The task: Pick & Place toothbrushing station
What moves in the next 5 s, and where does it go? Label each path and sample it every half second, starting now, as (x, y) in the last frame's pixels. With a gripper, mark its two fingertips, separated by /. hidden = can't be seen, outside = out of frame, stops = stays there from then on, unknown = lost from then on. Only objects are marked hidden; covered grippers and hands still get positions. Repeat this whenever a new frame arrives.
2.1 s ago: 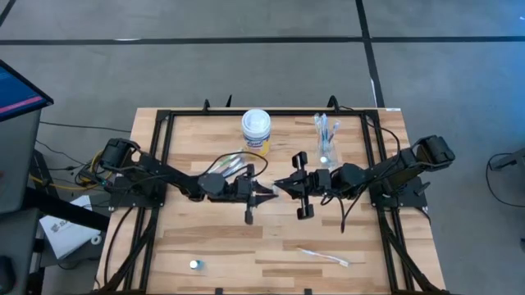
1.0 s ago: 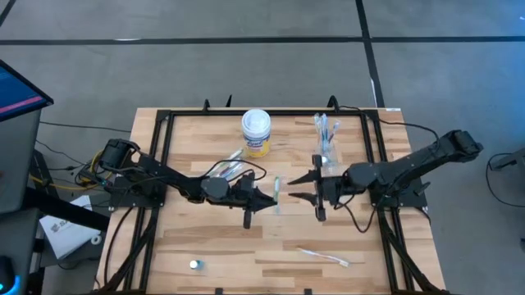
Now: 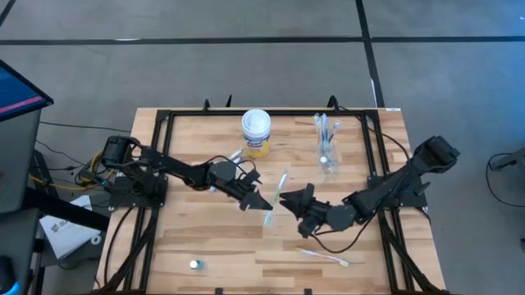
green and white toothbrush: (276, 198) (275, 200) (275, 202) (274, 202) (275, 203) (283, 199) (301, 184) (322, 166) (328, 159) (331, 158) (334, 159)
robot's left gripper: (272, 209)/(272, 209) (270, 212)/(270, 212) (270, 212)/(270, 212) (270, 213)/(270, 213) (270, 211)/(269, 212) (268, 199)/(266, 201) (268, 197)/(267, 199) (269, 196)/(268, 198) (270, 193)/(270, 196) (270, 195)/(269, 198) (270, 198)/(269, 200)
robot's right gripper: (280, 201)/(280, 195) (279, 200)/(278, 195) (274, 196)/(273, 193) (275, 194)/(275, 193) (276, 195)/(276, 195) (279, 201)/(279, 201) (296, 186)/(296, 186) (318, 167)/(318, 167) (328, 160)/(328, 160) stops

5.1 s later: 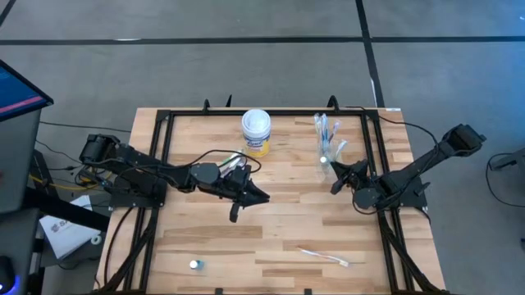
robot's left gripper: (270, 198)/(269, 200) (270, 197)/(269, 200) (270, 198)/(269, 200) (269, 199)/(268, 202) (261, 193)/(261, 196) (235, 184)/(236, 186) (224, 179)/(227, 183) (215, 183)/(218, 187) stops
robot's right gripper: (331, 162)/(332, 162) (330, 163)/(332, 162) (329, 165)/(330, 164) (328, 165)/(330, 164) (322, 170)/(324, 168) (315, 177)/(316, 174) (307, 182)/(308, 179) stops

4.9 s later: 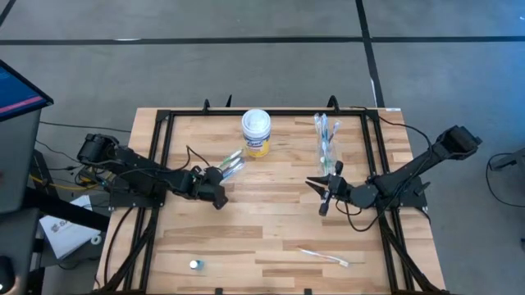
blue and white toothbrush: (227, 177) (227, 177) (226, 176) (231, 178) (244, 183) (247, 188) (249, 193) (250, 198) stops
robot's left gripper: (216, 183)/(220, 187) (216, 184)/(219, 188) (215, 184)/(219, 188) (218, 187)/(218, 188) (232, 192)/(232, 192) (238, 200)/(238, 200) (239, 202)/(239, 202) stops
robot's right gripper: (306, 181)/(307, 179) (306, 182)/(307, 179) (306, 182)/(307, 179) (306, 182)/(307, 179) (303, 186)/(304, 183) (292, 187)/(293, 184) (274, 196)/(274, 193) (261, 201)/(260, 193) (253, 204)/(251, 197) stops

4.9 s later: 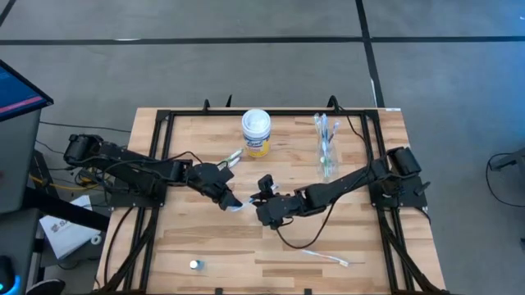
blue and white toothbrush: (253, 199) (253, 199) (255, 202) (260, 206) (287, 188) (316, 167) (326, 160) (328, 156) (328, 154) (332, 154) (334, 158)
robot's left gripper: (241, 205)/(241, 205) (242, 205)/(242, 205) (241, 204)/(242, 205) (240, 193)/(240, 194) (241, 186)/(241, 189) (241, 179)/(242, 181) stops
robot's right gripper: (253, 202)/(252, 197) (252, 199)/(252, 196) (253, 201)/(253, 201) (259, 205)/(259, 205) (286, 186)/(286, 186) (317, 165)/(317, 165) (326, 159)/(326, 159) (329, 154)/(329, 154) (327, 153)/(327, 153) (333, 157)/(333, 157) (336, 160)/(336, 159)

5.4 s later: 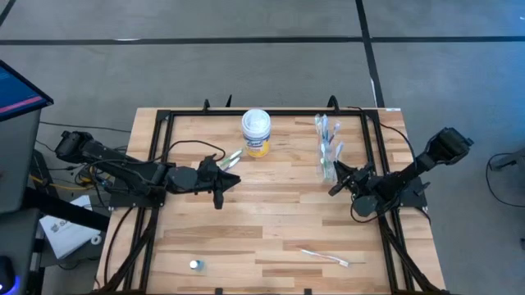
robot's left gripper: (240, 177)/(241, 180) (240, 177)/(241, 180) (240, 177)/(241, 180) (240, 177)/(241, 179) (235, 180)/(236, 182) (222, 182)/(224, 185) (217, 180)/(221, 187) (211, 179)/(215, 186) (207, 179)/(212, 186) (206, 182)/(210, 188) (203, 183)/(207, 189)
robot's right gripper: (334, 162)/(335, 161) (332, 164)/(334, 163) (332, 164)/(333, 163) (329, 166)/(335, 162) (329, 164)/(338, 157) (326, 161)/(336, 154) stops

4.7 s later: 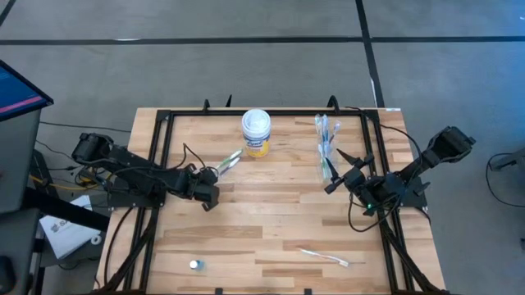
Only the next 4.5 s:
purple and white toothbrush: (224, 170) (222, 170) (220, 170) (230, 178) (243, 188) (254, 193) (262, 190) (267, 188) stops
robot's left gripper: (206, 182)/(210, 188) (203, 183)/(207, 188) (205, 186)/(205, 187) (218, 195)/(218, 195) (236, 203)/(236, 203) (253, 213)/(253, 213) (261, 205)/(261, 205) stops
robot's right gripper: (326, 158)/(335, 150) (326, 158)/(335, 150) (325, 158)/(335, 150) (323, 160)/(332, 152) (312, 170)/(320, 160) (297, 189)/(302, 178) (280, 203)/(282, 192) (268, 203)/(270, 190) (266, 198)/(267, 187) (264, 195)/(266, 189)

